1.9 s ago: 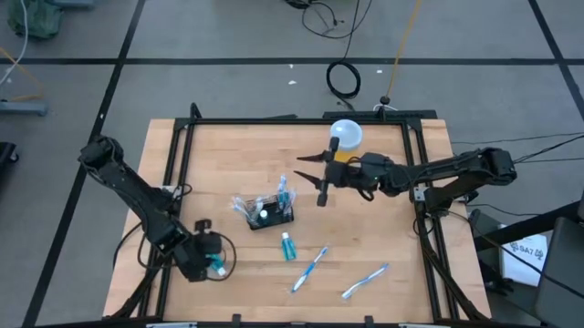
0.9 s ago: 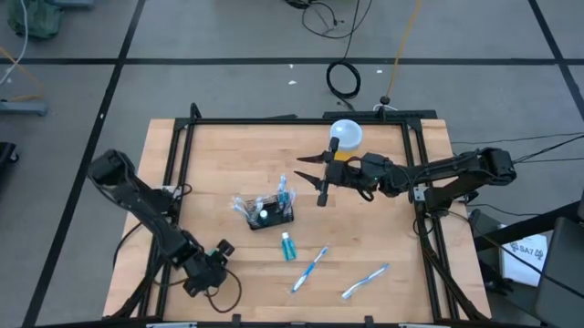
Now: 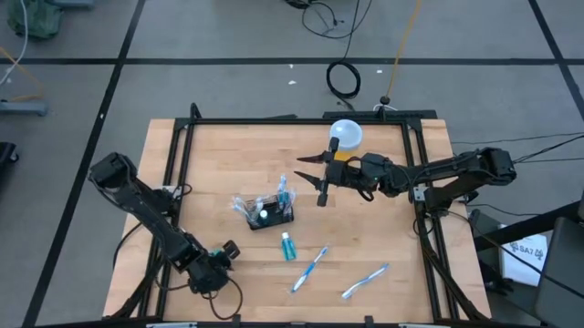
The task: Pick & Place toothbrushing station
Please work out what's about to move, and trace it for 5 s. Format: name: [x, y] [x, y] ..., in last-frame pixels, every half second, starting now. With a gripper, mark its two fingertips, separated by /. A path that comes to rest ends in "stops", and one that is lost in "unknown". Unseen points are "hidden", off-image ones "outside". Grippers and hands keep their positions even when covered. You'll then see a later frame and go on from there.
teal bottle with white cap: [217, 261] [240, 241] [261, 244] [277, 252] [291, 262] [293, 261] [294, 260] [295, 256] [296, 257] [296, 255] [296, 249]
robot's left gripper: [231, 270]/[226, 275] [251, 251]/[248, 256] [267, 255]/[265, 260] [276, 276]/[274, 280] [284, 276]/[282, 280] [286, 275]/[284, 279] [287, 275]/[285, 279] [290, 270]/[289, 273] [288, 269]/[286, 272] [288, 268]/[286, 272] [296, 266]/[292, 274]
robot's right gripper: [295, 170]/[297, 159] [294, 185]/[294, 173] [293, 218]/[288, 206] [304, 254]/[292, 233] [303, 261]/[292, 239] [302, 258]/[292, 238] [301, 257]/[292, 240] [300, 254]/[294, 243] [304, 259]/[298, 250] [303, 258]/[299, 252] [301, 250]/[297, 244]

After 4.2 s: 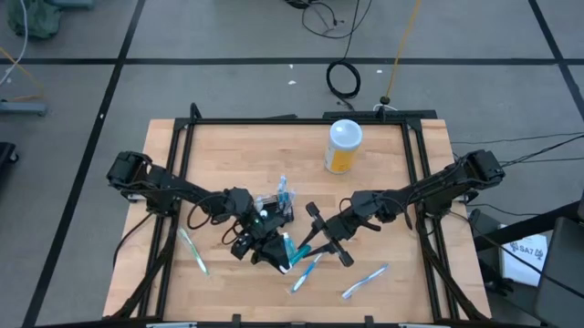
teal bottle with white cap: [297, 258] [296, 252] [295, 247] [295, 241] [294, 235] [294, 230] [293, 226] [292, 223] [283, 215] [274, 199] [265, 184]
robot's left gripper: [288, 268]/[286, 272] [291, 268]/[287, 274] [303, 256]/[300, 266] [304, 239]/[303, 252] [283, 222]/[287, 236] [287, 223]/[290, 236] [288, 224]/[289, 232] [288, 222]/[289, 229] [276, 216]/[278, 223] [258, 188]/[258, 195] [261, 176]/[260, 183]
robot's right gripper: [303, 258]/[299, 251] [303, 258]/[299, 252] [304, 246]/[300, 240] [301, 239]/[298, 233] [299, 231]/[297, 225] [299, 231]/[297, 225] [298, 227]/[297, 221] [298, 226]/[296, 217] [299, 220]/[298, 208] stops

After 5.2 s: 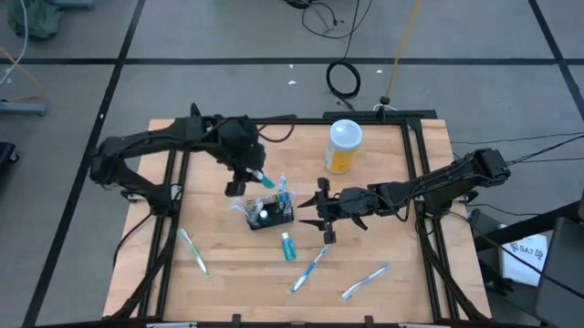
teal bottle with white cap: [262, 178] [261, 193] [269, 203] [270, 205] stops
robot's left gripper: [262, 174]/[260, 181] [261, 190]/[256, 195] [265, 200]/[260, 204] [265, 199]/[260, 203] [263, 203]/[258, 206] [264, 200]/[259, 205] [266, 190]/[258, 199] [262, 177]/[255, 186] [245, 172]/[244, 182] [222, 211]/[222, 220] [202, 240]/[206, 247]
robot's right gripper: [299, 220]/[298, 207] [299, 220]/[298, 207] [301, 219]/[299, 207] [311, 218]/[309, 205] [313, 218]/[312, 206] stops

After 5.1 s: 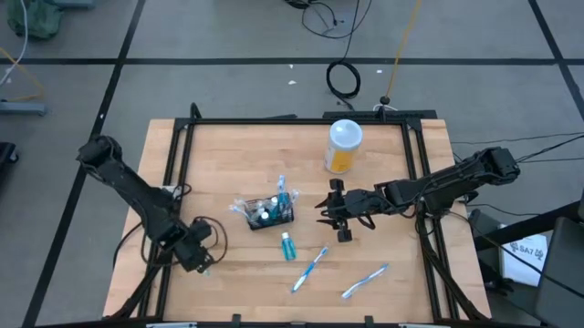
green and white toothbrush: [193, 251] [193, 251] [201, 233] [209, 224] [209, 225] [212, 229] [211, 227] [206, 217] [206, 192] [232, 176] [274, 196]
robot's left gripper: [198, 248]/[203, 254] [186, 248]/[194, 251] [201, 232]/[206, 237] [210, 221]/[216, 227] [212, 207]/[223, 214] [210, 202]/[221, 208] [216, 204]/[219, 206] [220, 198]/[222, 199] [217, 166]/[218, 167] [243, 167]/[244, 169] [289, 195]/[289, 197]
robot's right gripper: [317, 220]/[315, 208] [310, 218]/[308, 206] [308, 213]/[306, 201] [307, 208]/[306, 196] [307, 208]/[306, 196] [307, 208]/[306, 196] [307, 208]/[306, 196] [305, 207]/[304, 195] [300, 203]/[300, 190] [285, 190]/[286, 178] [287, 202]/[285, 190]

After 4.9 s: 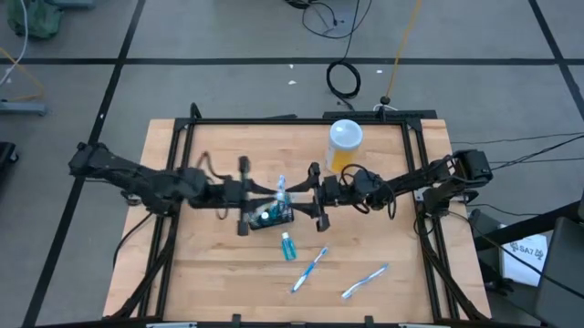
green and white toothbrush: [271, 197] [288, 195] [287, 197] [284, 201] stops
robot's left gripper: [279, 193]/[279, 195] [304, 191]/[304, 193] [299, 192]/[299, 195] [298, 196]/[298, 199] [285, 180]/[289, 193] [236, 160]/[248, 170] [245, 168]/[254, 178] [249, 169]/[257, 179] [248, 168]/[256, 178] [250, 164]/[257, 174] [244, 166]/[250, 178]
robot's right gripper: [287, 202]/[286, 190] [288, 206]/[286, 194] [287, 200]/[286, 197] [286, 200]/[286, 199] [288, 195]/[288, 193] [292, 198]/[292, 197] [288, 202]/[288, 201] [286, 207]/[286, 206] [293, 206]/[294, 200] [314, 228]/[314, 220] [318, 239]/[316, 230]

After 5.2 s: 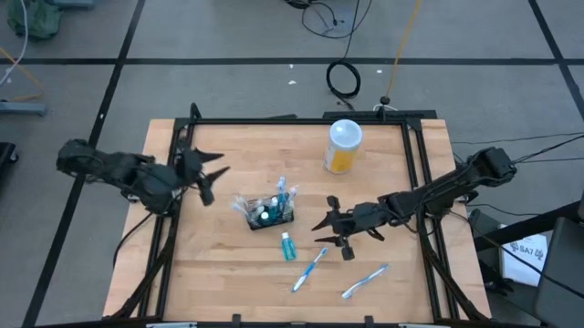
blue and white toothbrush: [309, 269] [309, 269] [309, 269] [309, 269] [309, 269] [309, 269] [309, 269] [309, 269] [305, 273] [300, 277] [297, 281]
robot's left gripper: [228, 156]/[233, 168] [231, 168]/[235, 179] [233, 170]/[237, 182] [233, 170]/[237, 182] [233, 170]/[237, 182] [233, 170]/[237, 182] [233, 170]/[237, 182] [233, 170]/[237, 182] [233, 171]/[237, 182] [243, 174]/[246, 185] [272, 212]/[270, 223]
robot's right gripper: [314, 240]/[312, 231] [311, 238]/[309, 228] [306, 221]/[304, 210] [304, 212]/[302, 200] [305, 212]/[302, 201] [310, 232]/[306, 222] [324, 267]/[318, 257] [319, 260]/[314, 251] [321, 256]/[319, 253] [314, 257]/[313, 256] [302, 261]/[301, 261]

